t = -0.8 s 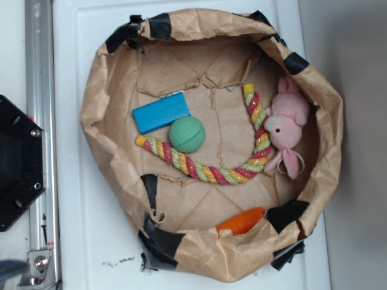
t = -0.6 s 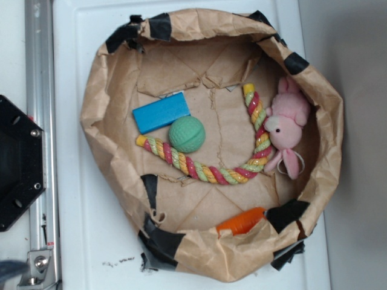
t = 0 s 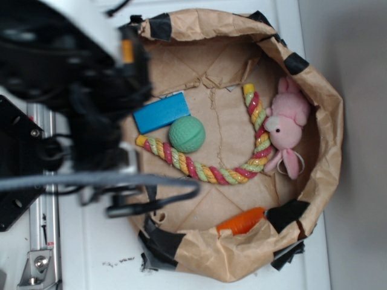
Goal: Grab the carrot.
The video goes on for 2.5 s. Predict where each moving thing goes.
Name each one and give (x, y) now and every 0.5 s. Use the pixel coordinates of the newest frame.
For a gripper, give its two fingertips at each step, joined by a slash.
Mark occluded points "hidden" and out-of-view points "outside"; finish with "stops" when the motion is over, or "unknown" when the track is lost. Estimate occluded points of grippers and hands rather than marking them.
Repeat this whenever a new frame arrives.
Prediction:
multicolored twisted rope: (223, 158) (222, 158) (222, 158) (221, 158) (218, 155) (215, 152)
robot's right gripper: (119, 92)/(120, 170) (214, 143)/(208, 206) (243, 175)/(227, 231) (250, 210)/(228, 263) (264, 214)/(247, 259) (243, 182)/(236, 219)

